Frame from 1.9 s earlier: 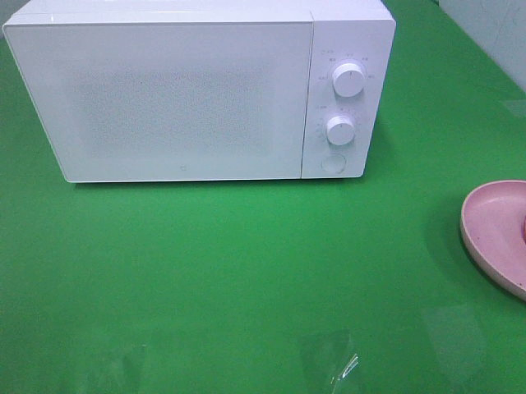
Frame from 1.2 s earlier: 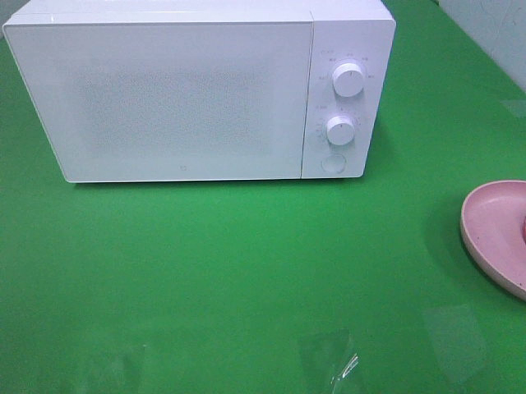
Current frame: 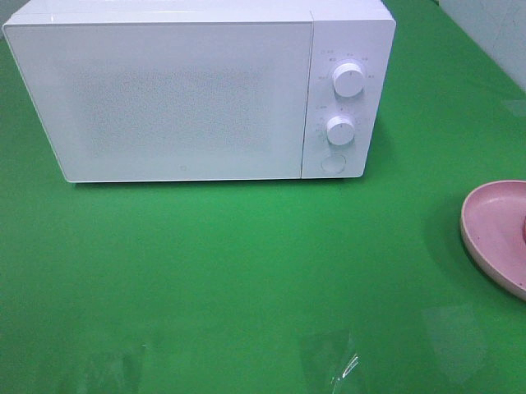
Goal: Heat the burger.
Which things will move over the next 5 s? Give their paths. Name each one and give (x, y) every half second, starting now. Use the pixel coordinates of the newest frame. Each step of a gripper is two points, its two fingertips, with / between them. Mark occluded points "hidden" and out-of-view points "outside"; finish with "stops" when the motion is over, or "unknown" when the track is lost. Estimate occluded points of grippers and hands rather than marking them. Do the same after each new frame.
black robot gripper: outside outside outside (491, 113)/(498, 113) (420, 165)/(427, 165) (387, 174)/(393, 175) (381, 176)/(385, 180) (369, 178)/(371, 183) (356, 176)/(357, 181) (345, 170)/(346, 176) (341, 166)/(341, 172)

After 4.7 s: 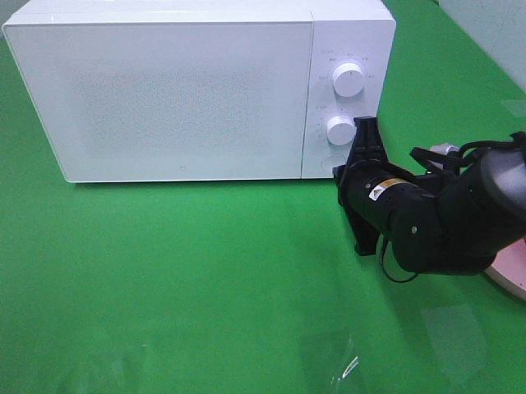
white microwave door: (171, 102) (171, 102) (171, 102) (171, 102) (171, 102) (165, 112) (132, 158) (95, 180) (87, 185) stops
black robot gripper: (342, 167)/(343, 173) (340, 166)/(341, 171) (337, 164)/(338, 169) (335, 162)/(336, 167) (333, 161)/(334, 166) (331, 160)/(332, 165) (331, 160)/(332, 165) (331, 160)/(332, 165) (333, 157)/(334, 162) (344, 161)/(345, 166) (339, 185)/(342, 189)

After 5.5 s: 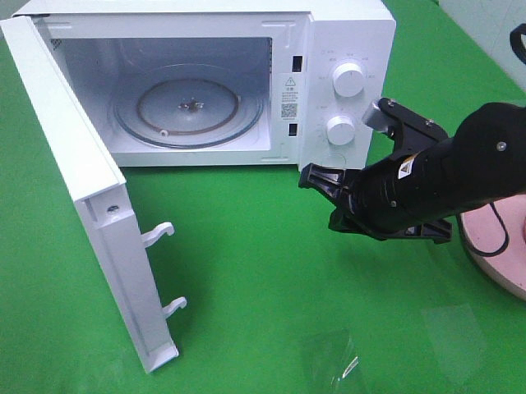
black robot gripper: (340, 217)/(345, 218) (375, 231)/(381, 231) (442, 215)/(457, 215) (463, 211)/(512, 207) (462, 227)/(521, 221) (451, 246)/(521, 233) (437, 263)/(508, 246) (441, 266)/(494, 252) (459, 262)/(484, 251) (468, 259)/(478, 250) (479, 260)/(490, 251)

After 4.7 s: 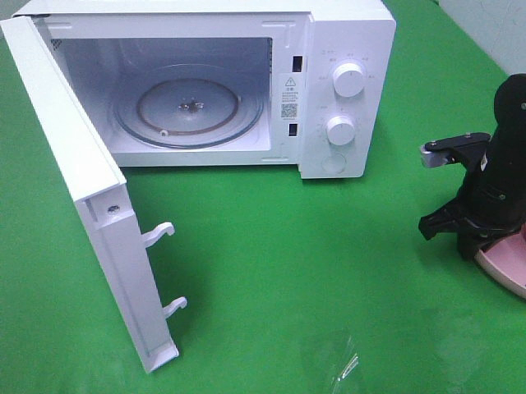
pink plate: (524, 239) (524, 236) (524, 231) (524, 226) hidden hidden hidden hidden (524, 222) (515, 212) (483, 207)
burger: hidden hidden hidden hidden hidden hidden hidden hidden hidden (523, 180) (490, 173)
black robot gripper: (468, 259)/(478, 250) (487, 260)/(497, 251) (501, 257)/(511, 248) (508, 250)/(517, 241) (519, 247)/(524, 238) (524, 263)/(524, 254) (524, 280)/(524, 270) (524, 282)/(524, 271) (524, 280)/(524, 268) (524, 275)/(524, 262) (499, 271)/(501, 259)

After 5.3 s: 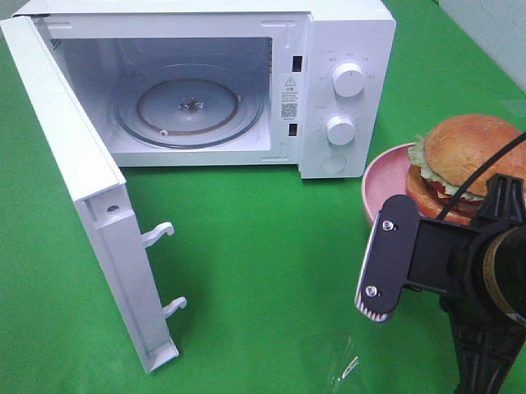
pink plate: (463, 205) (427, 202) (388, 197) (357, 197) (334, 196) (323, 195) (316, 197) (302, 200) (296, 199) (285, 191) (254, 179)
burger: (470, 170) (427, 163) (379, 154) (345, 151) (318, 149) (306, 150) (300, 154) (284, 159) (279, 157) (268, 150) (242, 140)
black robot gripper: (483, 269)/(485, 257) (459, 264)/(460, 252) (427, 257)/(429, 245) (402, 254)/(404, 242) (385, 250)/(387, 238) (383, 244)/(384, 232) (385, 239)/(387, 226) (377, 239)/(378, 226) (373, 236)/(375, 224) (361, 227)/(362, 214) (325, 210)/(326, 198)

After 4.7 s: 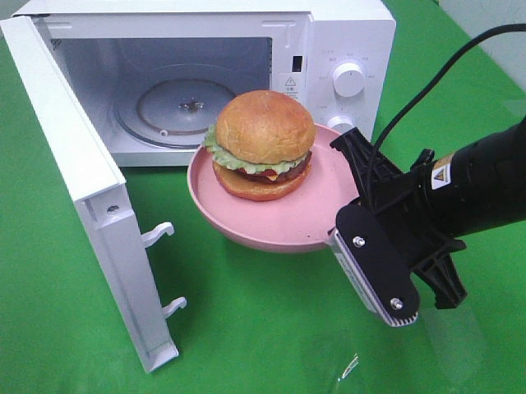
pink plate: (278, 185) (238, 176) (223, 166) (209, 157) (197, 153) (190, 148) (186, 137) (181, 128) (175, 112) (171, 103) (176, 105)
burger: (262, 145) (228, 136) (216, 126) (203, 117) (192, 114) (189, 112) (188, 103) (184, 95) (178, 81) (173, 73) (174, 76)
black robot gripper: (349, 217)/(351, 204) (308, 205)/(310, 194) (287, 193)/(289, 182) (266, 181)/(268, 171) (248, 175)/(249, 165) (233, 169)/(235, 159) (220, 158)/(222, 148) (208, 148)/(210, 139) (198, 132)/(199, 124) (190, 124)/(192, 116) (191, 127)/(192, 119)

